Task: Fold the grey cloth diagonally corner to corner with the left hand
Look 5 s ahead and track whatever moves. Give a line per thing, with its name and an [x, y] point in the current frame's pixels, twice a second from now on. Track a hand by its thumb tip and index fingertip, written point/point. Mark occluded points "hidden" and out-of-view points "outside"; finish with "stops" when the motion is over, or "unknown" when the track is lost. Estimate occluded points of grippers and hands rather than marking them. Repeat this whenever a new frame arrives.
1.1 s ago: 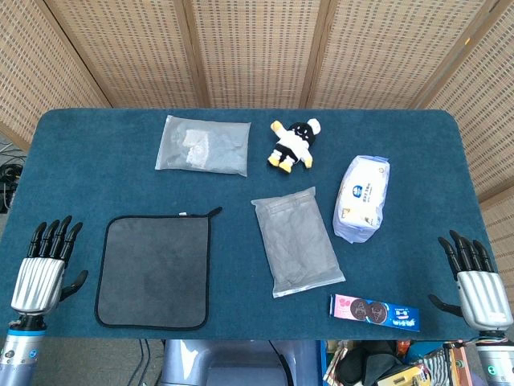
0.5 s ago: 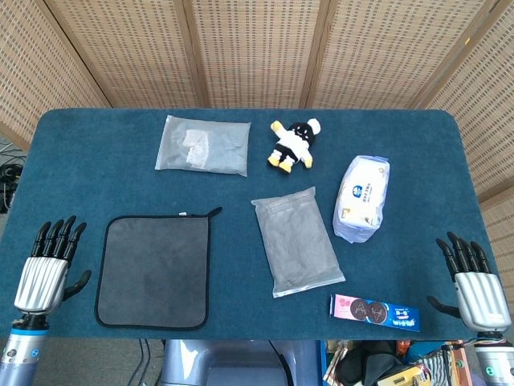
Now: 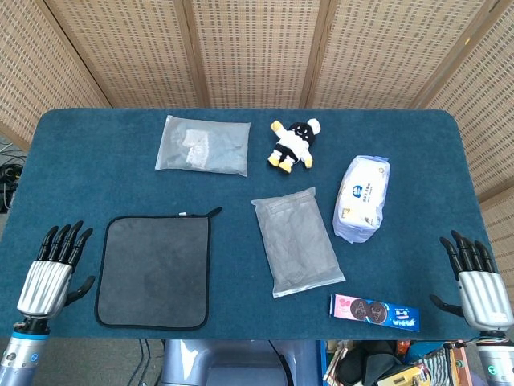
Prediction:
left hand: [93, 277]/[92, 229] [90, 296]/[98, 263] [83, 317]/[95, 290] [80, 326]/[94, 299] [84, 323]/[98, 296] [88, 326]/[104, 300] [95, 325]/[111, 301] [100, 322]/[116, 302] [102, 322]/[116, 302] [101, 318]/[114, 300] [103, 314]/[114, 297]
right hand: [431, 297]/[441, 238] [431, 296]/[441, 238] [431, 296]/[442, 238] [432, 295]/[445, 237] [434, 294]/[448, 236] [435, 293]/[450, 235] [437, 292]/[454, 234] stops

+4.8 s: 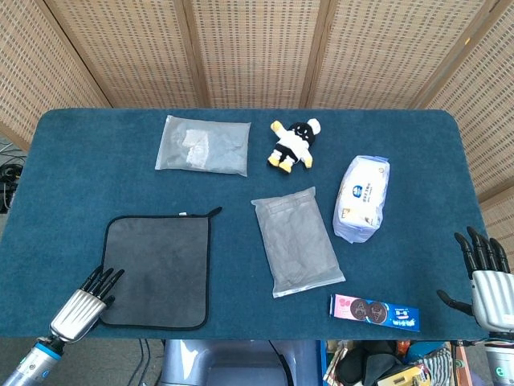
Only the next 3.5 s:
grey cloth with green underside: [154, 272] [154, 272] [159, 268] [164, 263] [169, 257] [172, 253] stops
left hand: [102, 316]/[114, 298] [104, 310]/[114, 295] [120, 283]/[129, 269] [137, 257]/[145, 245] [157, 236]/[165, 225] [178, 224]/[185, 213] [184, 219]/[193, 201] [178, 212]/[192, 186]

